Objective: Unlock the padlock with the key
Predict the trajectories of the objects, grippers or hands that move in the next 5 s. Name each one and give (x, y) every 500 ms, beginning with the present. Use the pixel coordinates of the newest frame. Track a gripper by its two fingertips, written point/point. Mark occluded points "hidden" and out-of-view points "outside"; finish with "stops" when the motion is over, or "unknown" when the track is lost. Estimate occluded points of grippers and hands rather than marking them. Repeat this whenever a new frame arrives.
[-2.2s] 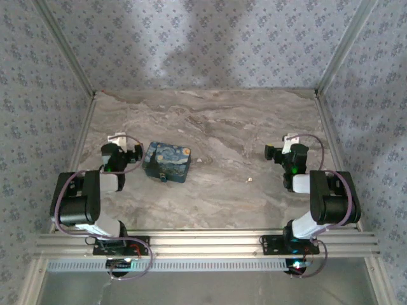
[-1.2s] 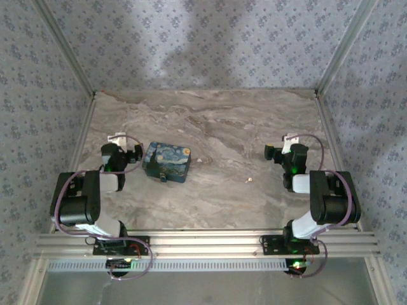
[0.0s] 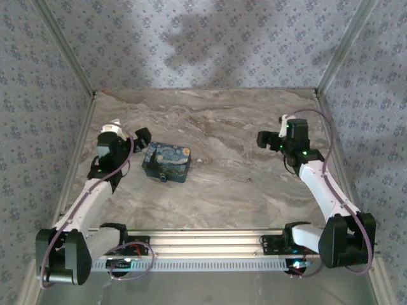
small metal key: (249, 180) (249, 180) (249, 180) (249, 180) hidden hidden hidden hidden (237, 153) (231, 146) (226, 143)
robot's left gripper: (127, 136)/(145, 129) (160, 143)/(177, 139) (161, 143)/(179, 139) (161, 143)/(179, 139) (161, 143)/(179, 139) (163, 143)/(180, 139) (183, 137)/(197, 135) (221, 144)/(231, 145) (234, 147)/(239, 147) (235, 147)/(235, 147) (221, 140)/(221, 140)
robot's right gripper: (262, 136)/(284, 138) (246, 173)/(258, 172) (243, 181)/(253, 178) (246, 180)/(252, 178) (248, 180)/(250, 179) (249, 180)/(249, 180) (244, 162)/(244, 162) (240, 153)/(240, 153) (237, 153)/(237, 153) (237, 153)/(238, 154) (241, 152)/(246, 154)

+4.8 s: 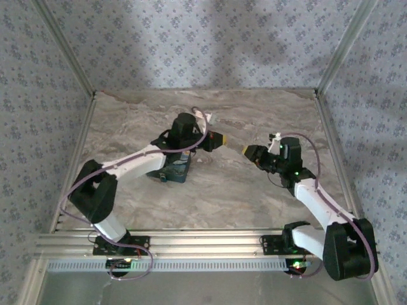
Starry Night tin box: (167, 162) (167, 162) (167, 162) (167, 162) (167, 162) (167, 162) (167, 162) (172, 160) (187, 156) (205, 152) (212, 151)
small blue padlock: (163, 178) (163, 178) (163, 178) (163, 178) (163, 178) (163, 178) (163, 178) (167, 176) (179, 171) (196, 166) (203, 165)
small metal key: (227, 140) (225, 147) (223, 152) hidden hidden (220, 156) (221, 157) (221, 157) (221, 156) (222, 153) (220, 149)
robot's left gripper: (225, 139)/(225, 139) (221, 147)/(221, 147) (222, 149)/(222, 149) (222, 150)/(222, 150) (222, 150)/(222, 150) (213, 142)/(219, 145) (147, 144)/(166, 140) (143, 156)/(159, 152) (176, 144)/(187, 143) (194, 138)/(206, 138) (181, 140)/(194, 142)
robot's right gripper: (243, 151)/(247, 154) (230, 156)/(233, 154) (221, 158)/(223, 156) (219, 157)/(220, 155) (220, 156)/(220, 156) (221, 158)/(221, 158) (223, 159)/(223, 159) (222, 160)/(222, 160) (223, 161)/(223, 161) (225, 159)/(225, 159) (220, 148)/(220, 148)

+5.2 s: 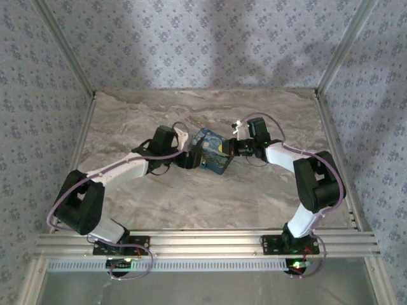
small blue padlock: (203, 165) hidden hidden hidden hidden (216, 162) (218, 163) stops
small metal key: (218, 147) (218, 147) (218, 147) (218, 147) (220, 146) (223, 162) (223, 168) stops
robot's left gripper: (187, 155)/(200, 159) (198, 164)/(209, 169) (200, 165)/(209, 169) (200, 165)/(206, 168) (204, 165)/(208, 167) (209, 165)/(213, 165) (213, 164)/(217, 163) stops
robot's right gripper: (220, 148)/(220, 148) (220, 148)/(220, 148) (220, 148)/(220, 148) (219, 148)/(219, 148) (221, 148)/(221, 148) (226, 163)/(226, 163) (226, 177)/(226, 177) (223, 173)/(223, 173) (222, 171)/(222, 171) stops

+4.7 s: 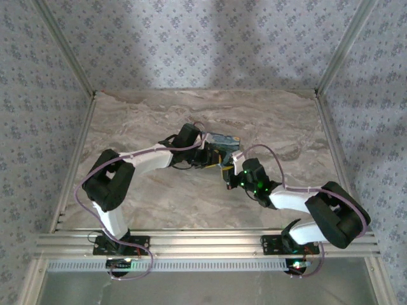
robot's left gripper: (217, 164)/(220, 163) (217, 163)/(220, 162) (217, 163)/(220, 162) (218, 162)/(221, 161) (218, 162)/(222, 160) (219, 161)/(222, 160) (218, 159)/(221, 158) (219, 159)/(222, 157) (218, 164)/(223, 162) (208, 167)/(216, 163) (209, 163)/(216, 158)
robot's right gripper: (223, 170)/(223, 170) (224, 169)/(224, 169) (223, 170)/(223, 170) (224, 168)/(224, 168) (224, 168)/(224, 168) (223, 164)/(223, 164) (222, 161)/(222, 161) (222, 161)/(222, 161) (222, 164)/(222, 164) (221, 168)/(221, 168) (219, 167)/(219, 167)

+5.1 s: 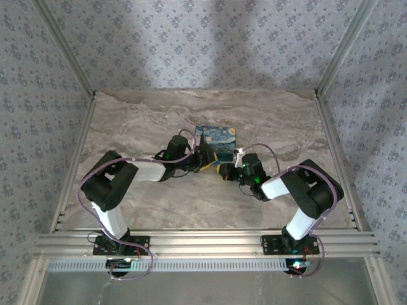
robot's right gripper: (218, 167)/(218, 167) (216, 165)/(216, 165) (216, 165)/(216, 165) (216, 163)/(216, 163) (216, 162)/(218, 163) (226, 159)/(236, 159) (218, 171)/(229, 157) (220, 174)/(225, 161) (220, 167)/(222, 160) (220, 163)/(221, 160) (220, 162)/(220, 162)

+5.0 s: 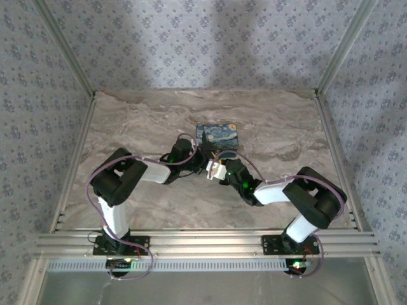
robot's left gripper: (216, 159)/(216, 158) (216, 158)/(216, 158) (215, 158)/(215, 157) (215, 158)/(215, 157) (212, 160)/(215, 155) (190, 155)/(198, 146) (186, 143)/(196, 134) (192, 145)/(202, 138) (194, 147)/(202, 141) (196, 153)/(204, 147) (196, 154)/(204, 148)
robot's right gripper: (220, 162)/(220, 162) (220, 161)/(220, 161) (219, 161)/(219, 161) (219, 161)/(219, 161) (218, 160)/(218, 160) (220, 160)/(220, 160) (221, 161)/(221, 161) (219, 165)/(219, 165) (222, 163)/(227, 165) (226, 148)/(232, 148) (224, 157)/(232, 156)

